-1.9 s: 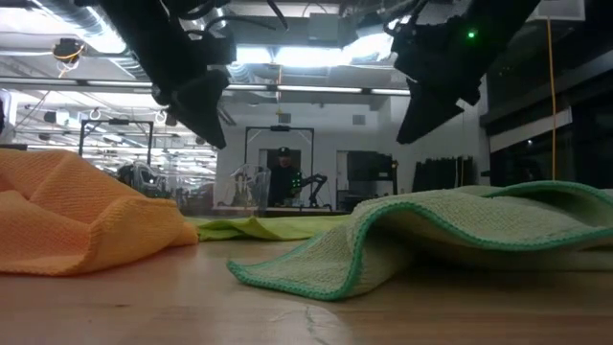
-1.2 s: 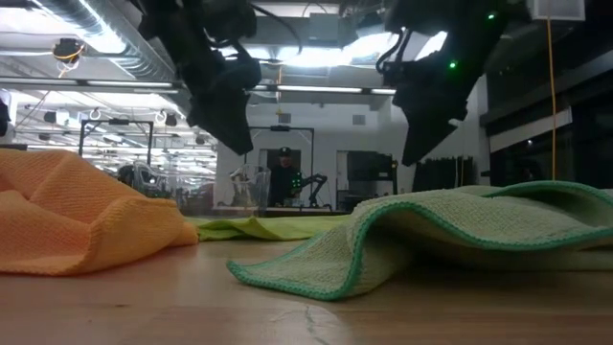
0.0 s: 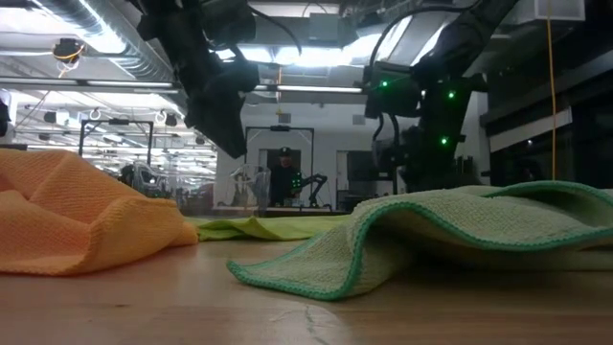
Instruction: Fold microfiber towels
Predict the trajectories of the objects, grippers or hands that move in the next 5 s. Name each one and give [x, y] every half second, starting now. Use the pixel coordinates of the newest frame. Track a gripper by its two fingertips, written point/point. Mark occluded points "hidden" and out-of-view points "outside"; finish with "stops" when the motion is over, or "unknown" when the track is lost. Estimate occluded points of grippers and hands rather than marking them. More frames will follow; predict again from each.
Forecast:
lime green microfiber towel: [297, 227] [297, 227] [297, 227] [299, 223] [301, 216] [304, 209] [304, 208] [303, 209] [303, 204] [304, 198] [305, 192]
robot's left gripper: [238, 157]/[243, 154] [236, 158]/[241, 157] [236, 158]/[242, 157] [239, 156]/[245, 154] [321, 119]/[326, 116] [315, 140]/[324, 135] [278, 129]/[285, 117] [316, 132]/[331, 137] [321, 137]/[337, 143] [311, 154]/[327, 160] [315, 163]/[331, 166]
robot's right gripper: [417, 231]/[410, 221] [407, 231]/[399, 221] [403, 227]/[402, 226] [374, 164]/[374, 164] [360, 144]/[360, 144] [363, 147]/[363, 147] [362, 149]/[362, 149] [353, 146]/[353, 146] [334, 118]/[334, 118] [337, 119]/[338, 119] [321, 96]/[321, 96]

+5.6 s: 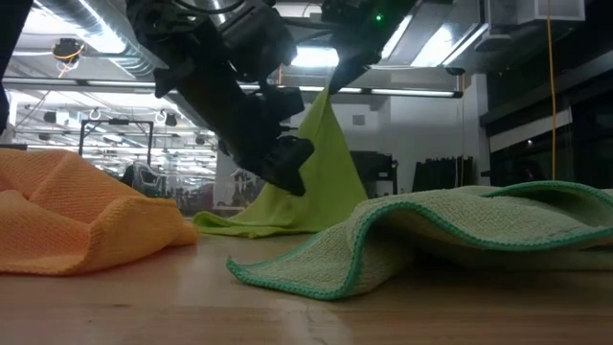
lime green microfiber towel: [306, 185] [307, 185] [309, 185] [310, 186] [308, 185] [307, 177] [300, 135] [291, 115] [287, 114] [276, 112] [324, 126]
robot's left gripper: [287, 185]/[301, 193] [286, 211]/[300, 214] [283, 218]/[295, 219] [283, 215]/[291, 213] [286, 217]/[289, 216] [255, 154]/[255, 154] [241, 34]/[241, 34] [215, 27]/[215, 27] [178, 7]/[178, 7] [171, 7]/[171, 7] [167, 15]/[165, 11]
robot's right gripper: [329, 94]/[329, 94] [335, 96]/[335, 96] [339, 99]/[339, 99] [340, 100]/[340, 100] [341, 100]/[341, 100] [348, 92]/[348, 92] [348, 44]/[348, 44] [360, 34]/[360, 34] [384, 21]/[384, 21] [387, 23]/[387, 23] [388, 24]/[388, 24]

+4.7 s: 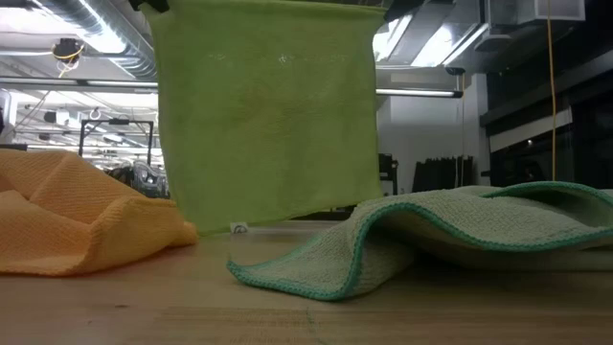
lime green microfiber towel: [269, 111] [361, 136] [397, 148] [350, 114] [336, 86] [373, 89] [339, 78] [345, 100] [350, 103] [342, 103] [335, 103]
robot's left gripper: [163, 12]/[163, 12] [170, 18]/[167, 9] [243, 38]/[242, 26] [347, 84]/[351, 80] [280, 107]/[288, 116] [325, 75]/[334, 77] [332, 80]/[341, 79] [328, 15]/[338, 13] [342, 30]/[353, 26] [322, 45]/[334, 46] [329, 42]/[341, 41]
robot's right gripper: [387, 23]/[387, 23] [388, 24]/[388, 24] [381, 18]/[381, 18] outside outside outside outside outside outside outside outside

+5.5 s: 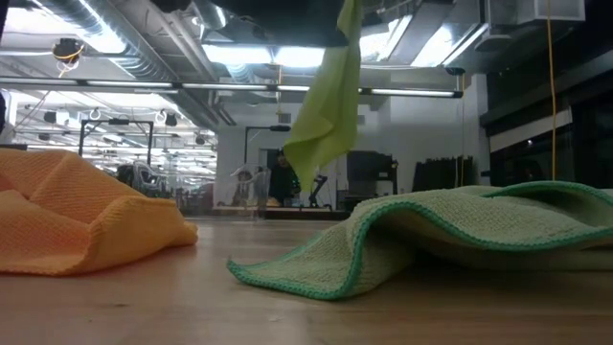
lime green microfiber towel: [328, 103] [357, 109] [331, 103] [349, 102] [328, 101] [323, 101] [326, 101] [336, 102] [347, 103] stops
robot's left gripper: [334, 44]/[345, 44] [340, 69]/[355, 64] [340, 69]/[355, 63] [339, 100]/[354, 98] [357, 88]/[372, 84] [349, 80]/[365, 78] [344, 77]/[361, 75] [341, 74]/[358, 74] [346, 80]/[362, 79] [344, 97]/[356, 99] [349, 97]/[357, 98]

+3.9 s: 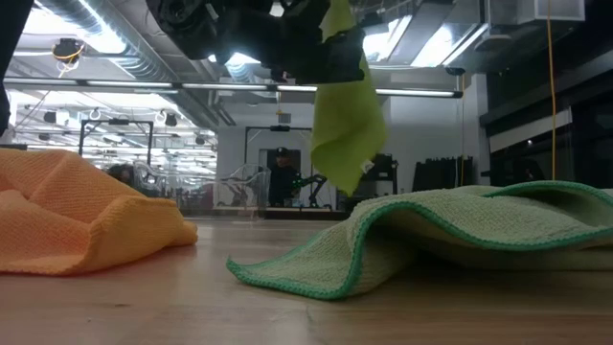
lime green microfiber towel: [347, 103] [348, 103] [348, 103] [347, 104] [344, 104] [334, 104] [332, 105] [337, 116] [329, 125] [300, 123] [278, 125]
robot's left gripper: [346, 77]/[362, 76] [343, 97]/[356, 98] [346, 98]/[355, 99] [347, 104]/[355, 104] [348, 106]/[356, 106] [349, 106]/[363, 104] [352, 105]/[360, 104] [348, 100]/[348, 100] [268, 41]/[268, 41] [218, 32]/[218, 32] [218, 39]/[218, 39]
robot's right gripper: outside outside outside outside outside outside outside outside [343, 0]/outside [340, 59]/[340, 59] [366, 65]/[367, 65]

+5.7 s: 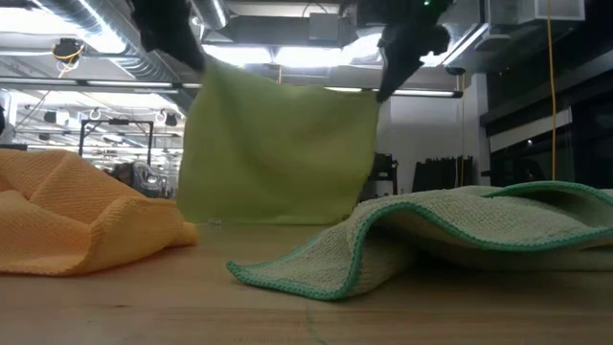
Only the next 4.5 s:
lime green microfiber towel: [276, 153] [271, 172] [267, 203] [263, 209] [258, 215] [254, 221] stops
robot's left gripper: [203, 70]/[203, 70] [155, 107]/[155, 107] [161, 151]/[161, 151] [168, 157]/[168, 157] [150, 187]/[150, 187] [155, 191]/[157, 195] [143, 179]/[147, 187] [187, 107]/[193, 111] [181, 88]/[188, 91] [182, 87]/[189, 90]
robot's right gripper: [380, 102]/[380, 102] [428, 151]/[428, 151] [406, 151]/[406, 151] [358, 168]/[358, 168] [341, 186]/[341, 186] [340, 195]/[342, 191] [340, 179]/[340, 175] [258, 149]/[256, 151] [151, 202]/[160, 195] [142, 208]/[151, 198]

